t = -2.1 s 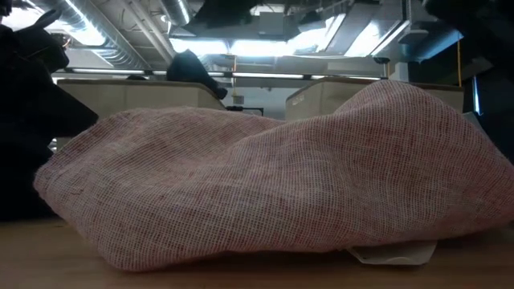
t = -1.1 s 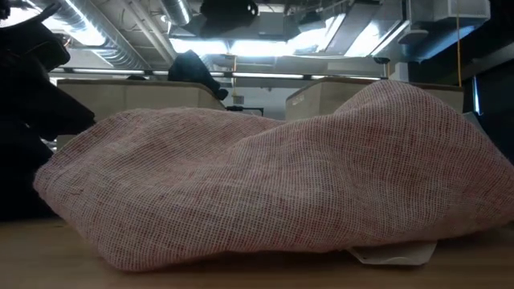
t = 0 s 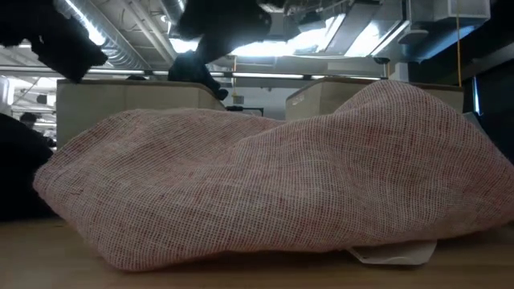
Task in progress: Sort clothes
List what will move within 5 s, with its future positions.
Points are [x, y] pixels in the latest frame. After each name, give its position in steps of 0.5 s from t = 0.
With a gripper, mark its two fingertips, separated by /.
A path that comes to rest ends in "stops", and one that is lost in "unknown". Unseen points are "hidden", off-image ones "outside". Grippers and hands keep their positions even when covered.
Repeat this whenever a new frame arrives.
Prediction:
pink woven cloth: [278, 178] [278, 178] [278, 178] [278, 178] [278, 178] [278, 178] [282, 178] [286, 178] [291, 178] stops
large black garment: [28, 169] [32, 171] [36, 174] [39, 174] [40, 172] [42, 171] [43, 170] [46, 169] stops
small black garment with white tag: hidden hidden hidden hidden hidden hidden hidden hidden [339, 78] [345, 62] [350, 50]
robot's left gripper: [102, 62]/[77, 41] outside outside outside outside outside outside outside [9, 133]/outside [11, 133]/outside [12, 132]/outside
robot's right gripper: [181, 45]/[194, 68] [140, 110]/[158, 114] [123, 116]/[142, 116] [174, 75]/[183, 84] [167, 90]/[178, 98] [285, 84]/[282, 85] [343, 152]/[341, 140] [330, 167]/[331, 163] [336, 97]/[336, 97] [336, 9]/[336, 8] [342, 66]/[347, 63]

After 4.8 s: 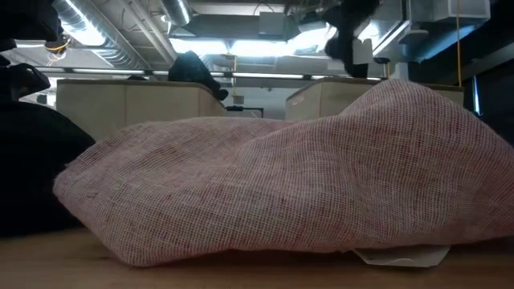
pink woven cloth: [292, 178] [292, 178] [292, 178] [292, 178] [292, 178] [304, 178] stops
large black garment: [48, 169] [48, 169] [48, 169] [47, 167] [47, 165] [77, 167] [84, 170] stops
black sock: hidden hidden hidden hidden hidden hidden hidden hidden [159, 75] [258, 39] hidden
robot's left gripper: [12, 133]/outside [13, 130]/outside [43, 97]/[7, 78] outside outside outside [18, 174]/outside [21, 172]/outside stops
robot's right gripper: [341, 42]/[343, 41] [335, 75]/[347, 72] outside/[247, 14] [93, 12]/[123, 37] [56, 29]/[97, 53] [63, 106]/[103, 123] [71, 128]/[96, 143] [90, 124]/[94, 126] [174, 36]/[177, 37] [287, 18]/[289, 18] [333, 65]/[336, 64]

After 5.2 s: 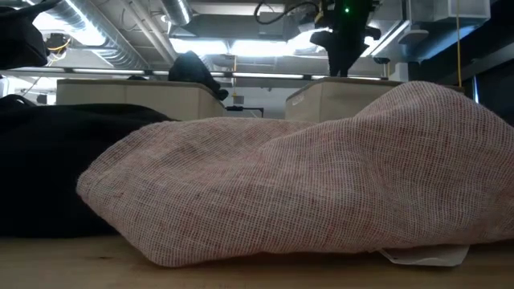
pink woven cloth: [307, 178] [307, 178] [307, 178] [307, 178] [307, 178] [307, 178] [310, 177] [320, 176] [332, 177] stops
large black garment: [84, 170] [84, 170] [84, 170] [84, 170] [84, 170] [83, 171] [86, 167] [98, 156] [159, 112] [234, 73] [293, 54]
robot's left gripper: [19, 171]/outside [18, 162]/outside outside outside outside outside [17, 123]/outside [42, 91]/[22, 76] [81, 61]/[74, 51] [88, 71]/[83, 61] [110, 91]/[113, 82]
robot's right gripper: [332, 75]/[342, 72] [295, 41]/[312, 48] outside/[224, 5] outside/[141, 25] outside/[76, 15] [62, 133]/[113, 137] [92, 215]/[124, 206] [144, 167]/[150, 166] [200, 13]/[204, 13] outside outside

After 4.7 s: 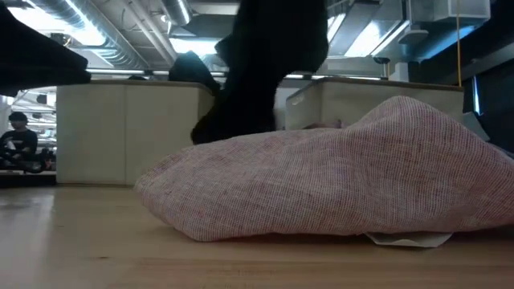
large black garment: [263, 61] [313, 49] [350, 53] [351, 79] [353, 106] [353, 111] stops
robot's left gripper: [91, 75]/[88, 63] [120, 102]/[124, 95] [123, 107]/[128, 102] [123, 107]/[128, 102] [123, 107]/[128, 102] [122, 111]/[126, 106] stops
robot's right gripper: outside outside outside [364, 35]/[367, 34] [353, 111]/[356, 110] [350, 117]/[353, 116] [350, 118]/[355, 117] [337, 71]/[350, 75] [300, 84]/[308, 81] [290, 86]/[293, 80] [295, 96]/[296, 92]

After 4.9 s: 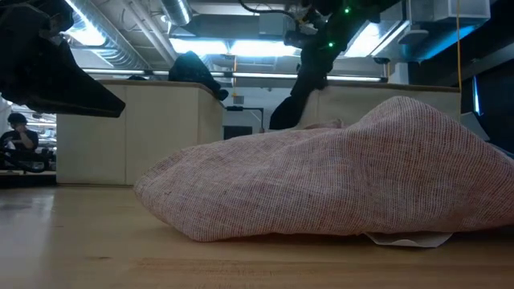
large black garment: [353, 113] [353, 113] [353, 113] [354, 113] [357, 112] [364, 110] [374, 118] [376, 122] hidden hidden hidden
robot's left gripper: [122, 112]/[125, 107] [122, 112]/[126, 107] [122, 111]/[126, 107] [122, 111]/[126, 107] [122, 111]/[126, 107] [122, 112]/[125, 107] [123, 110]/[126, 105] [129, 112]/[133, 107] [130, 110]/[134, 106] [136, 108]/[131, 99] [169, 112]/[166, 107]
robot's right gripper: [293, 94]/[295, 88] [299, 82]/[299, 82] [286, 57]/[288, 56] [293, 102]/[294, 85] [297, 98]/[297, 94] [324, 36]/[324, 36] [366, 90]/[370, 88] [350, 50]/[364, 56] [348, 20]/[358, 30] [332, 48]/[328, 64] [309, 143]/[312, 137]

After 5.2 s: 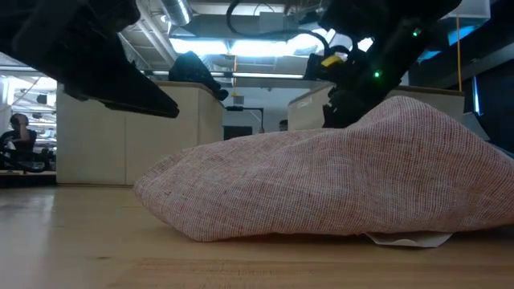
dark sock with teal patch: hidden [315, 130] [226, 16] [178, 34] [168, 67] hidden hidden hidden hidden hidden hidden
robot's left gripper: [177, 115]/[176, 112] [163, 101]/[156, 91] [127, 116]/[115, 110] [127, 118]/[114, 113] [123, 123]/[112, 119] [120, 123]/[109, 118] [117, 125]/[105, 120] [125, 117]/[115, 111] [156, 100]/[155, 89] [183, 98]/[181, 85] [190, 176]/[187, 176]
robot's right gripper: [309, 159]/[312, 151] [307, 140]/[307, 140] [224, 11]/[225, 12] [178, 23]/[181, 23] [171, 55]/[178, 56] [165, 45]/[184, 46] [195, 8]/[206, 12] [257, 68]/[259, 66] [373, 101]/[363, 99] [396, 111]/[376, 123] [309, 125]/[314, 125]

